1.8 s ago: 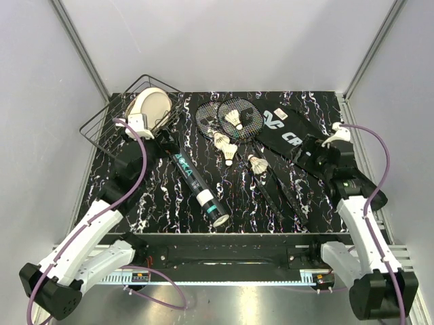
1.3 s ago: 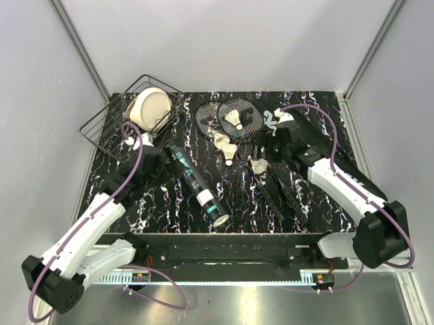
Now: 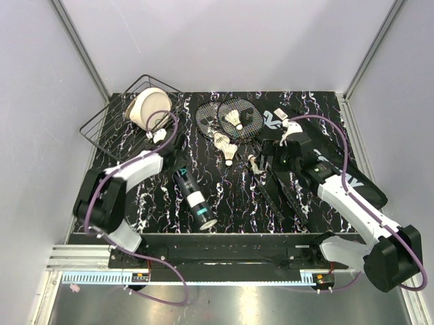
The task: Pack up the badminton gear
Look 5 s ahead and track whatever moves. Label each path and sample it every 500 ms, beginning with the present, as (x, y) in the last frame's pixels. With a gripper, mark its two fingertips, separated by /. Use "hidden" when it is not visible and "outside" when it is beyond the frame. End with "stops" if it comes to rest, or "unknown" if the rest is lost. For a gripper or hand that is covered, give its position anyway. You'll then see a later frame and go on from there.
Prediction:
black shuttlecock tube: (189, 188) (183, 177) (182, 170) (182, 172) (182, 173) (183, 172) (182, 170) (177, 167) (172, 163) (175, 164) (180, 169)
clear round tube lid: hidden hidden (219, 136) (220, 140) (220, 141) (225, 140) (241, 141) (233, 168) (224, 195) (220, 207) (220, 207)
white feather shuttlecock: (258, 164) (258, 164) (258, 164) (258, 164) (258, 164) (258, 164) (258, 164) (258, 164) (258, 164) (258, 162) (253, 153)
robot's left gripper: (173, 170)/(186, 162) (174, 147)/(190, 153) (188, 154)/(199, 168) (193, 157)/(202, 172) (191, 158)/(201, 173) (194, 155)/(204, 170) (188, 154)/(199, 168) (157, 143)/(175, 151) (162, 144)/(179, 152) (177, 148)/(192, 160) (180, 149)/(194, 162)
robot's right gripper: (256, 160)/(277, 160) (234, 155)/(251, 154) (228, 135)/(235, 134) (217, 144)/(221, 143) (215, 145)/(217, 144) (224, 141)/(224, 141) (243, 130)/(243, 130) (219, 197)/(219, 197) (237, 171)/(255, 178) (254, 164)/(264, 171) (257, 151)/(257, 151)

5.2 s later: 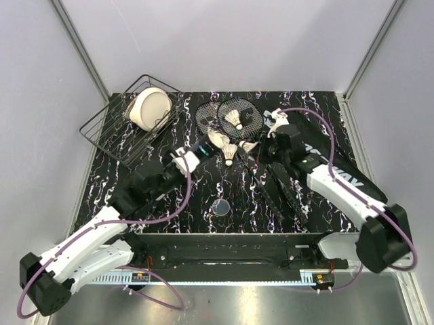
black shuttlecock tube: (181, 172) (182, 179) (185, 183) (184, 181) (177, 172) (170, 164) (168, 162) (169, 163) (170, 163) (171, 163) (174, 167)
white feather shuttlecock: (249, 147) (243, 171) hidden hidden hidden hidden hidden hidden hidden hidden hidden
robot's left gripper: (185, 155)/(197, 169) (190, 167)/(197, 184) (196, 172)/(201, 190) (192, 171)/(199, 188) (174, 157)/(187, 170) (163, 149)/(179, 160) (165, 151)/(181, 162) (167, 151)/(183, 162) (168, 152)/(184, 163) stops
robot's right gripper: (249, 153)/(249, 153) (248, 174)/(248, 174) (221, 182)/(227, 179) (199, 176)/(211, 174) (240, 136)/(255, 143) (229, 135)/(246, 138) (207, 144)/(216, 149) (214, 138)/(223, 144) (213, 138)/(227, 141) (212, 133)/(216, 134) (219, 134)/(219, 134)

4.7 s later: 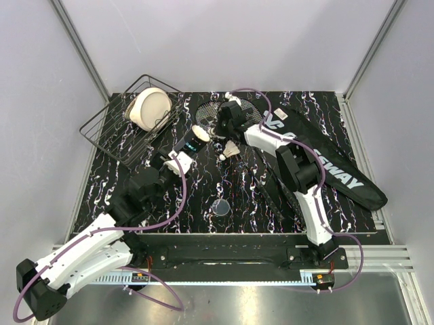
black shuttlecock tube: (172, 163) (176, 170) (180, 177) (181, 179) (181, 176) (176, 171) (172, 169) (172, 169) (173, 169) (174, 171) (177, 172)
white feather shuttlecock: (217, 133) (225, 148) (233, 164) hidden hidden hidden hidden hidden hidden hidden hidden
white feather shuttlecock: (229, 151) (229, 151) (229, 151) hidden hidden hidden (228, 152) (227, 153) (229, 149) (238, 136) (229, 143)
robot's left gripper: (170, 152)/(185, 164) (175, 157)/(188, 171) (187, 165)/(195, 181) (190, 168)/(197, 185) (183, 168)/(192, 184) (173, 160)/(185, 173) (173, 157)/(185, 170) (173, 157)/(186, 171) (173, 158)/(186, 171) (175, 159)/(188, 172) (182, 163)/(193, 178)
robot's right gripper: (215, 131)/(215, 131) (230, 137)/(230, 137) (235, 164)/(235, 164) (204, 169)/(213, 166) (191, 165)/(202, 166) (237, 122)/(250, 128) (234, 145)/(239, 147) (231, 146)/(241, 148) (225, 144)/(234, 147) (232, 145)/(232, 145) (230, 137)/(230, 137)

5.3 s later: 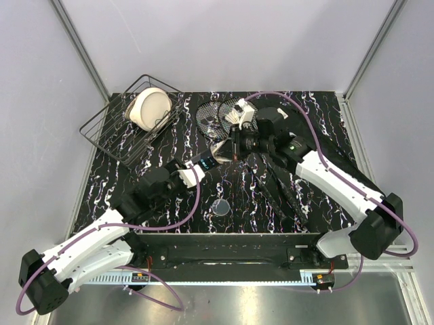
white feather shuttlecock: (234, 119) (234, 119) (234, 119) (234, 120) (234, 121) (233, 122) hidden hidden (232, 125) (231, 136) (226, 142)
robot's right gripper: (215, 154)/(216, 153) (191, 162)/(200, 162) (216, 129)/(230, 135) (236, 94)/(254, 106) (237, 115)/(254, 122) (227, 112)/(246, 116) (221, 110)/(240, 113) (236, 116)/(236, 116) (247, 124)/(247, 124) (236, 141)/(236, 141) (240, 139)/(240, 139)

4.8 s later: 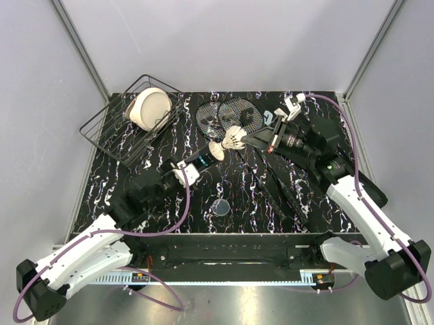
black shuttlecock tube: (177, 172) (177, 173) (178, 174) (178, 175) (178, 174) (177, 174) (177, 174) (177, 175) (172, 171) (160, 163) (154, 160)
white feather shuttlecock: (233, 139) (219, 146) (221, 150) (221, 152) (222, 153) hidden (217, 155) hidden hidden hidden hidden
robot's left gripper: (184, 160)/(195, 175) (185, 160)/(196, 175) (184, 164)/(194, 179) (186, 164)/(196, 180) (186, 162)/(196, 178) (185, 163)/(196, 179) (185, 163)/(196, 178) (186, 163)/(197, 179) (182, 161)/(194, 176) (151, 149)/(169, 157) (146, 148)/(165, 155)
robot's right gripper: (242, 138)/(242, 138) (226, 146)/(226, 146) (214, 155)/(220, 155) (218, 161)/(230, 159) (233, 147)/(246, 148) (203, 162)/(214, 164) (205, 159)/(216, 161) (203, 162)/(214, 163) (225, 151)/(239, 153) (219, 201)/(233, 198) (211, 209)/(213, 208)

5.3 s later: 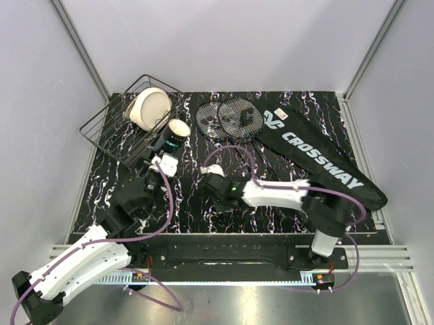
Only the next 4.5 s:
black shuttlecock tube: (158, 162) (173, 175) (184, 185) (183, 187) (181, 188) (181, 188) (181, 188) (182, 190) stops
clear round tube lid: (223, 206) (233, 189) (234, 176) (230, 178) (228, 178) (228, 174) (227, 176) (229, 181) (227, 181) (224, 182)
robot's left gripper: (153, 149)/(171, 157) (189, 164)/(199, 181) (198, 173)/(204, 191) (198, 174)/(204, 192) stops
robot's right gripper: (220, 205)/(220, 205) (233, 170)/(233, 170) (228, 178)/(228, 178) (222, 180)/(222, 180) (223, 180)/(223, 180) (221, 175)/(221, 175) (223, 180)/(223, 180) (221, 183)/(221, 183) (221, 183)/(221, 183) (217, 183)/(217, 183)

